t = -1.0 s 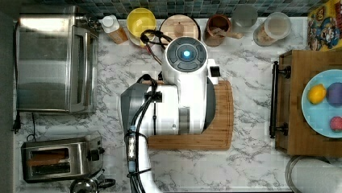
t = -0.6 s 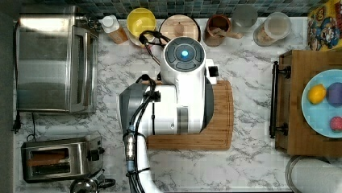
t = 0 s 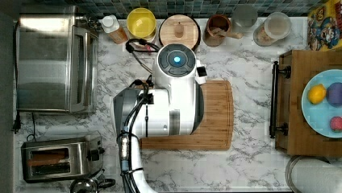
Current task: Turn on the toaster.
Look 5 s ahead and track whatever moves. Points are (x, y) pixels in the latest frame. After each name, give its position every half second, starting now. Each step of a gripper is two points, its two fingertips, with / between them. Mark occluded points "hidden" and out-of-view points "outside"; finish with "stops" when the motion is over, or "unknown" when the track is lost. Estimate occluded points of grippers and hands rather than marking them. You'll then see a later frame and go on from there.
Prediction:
gripper: (167, 94)/(163, 92) (141, 105)/(137, 104) (121, 129)/(117, 128) (119, 145)/(114, 146) (112, 153)/(108, 154) (102, 158)/(97, 160) (97, 158)/(93, 159) (93, 155)/(88, 157) (97, 153)/(93, 154) (100, 150)/(95, 151) (101, 149)/(96, 150)

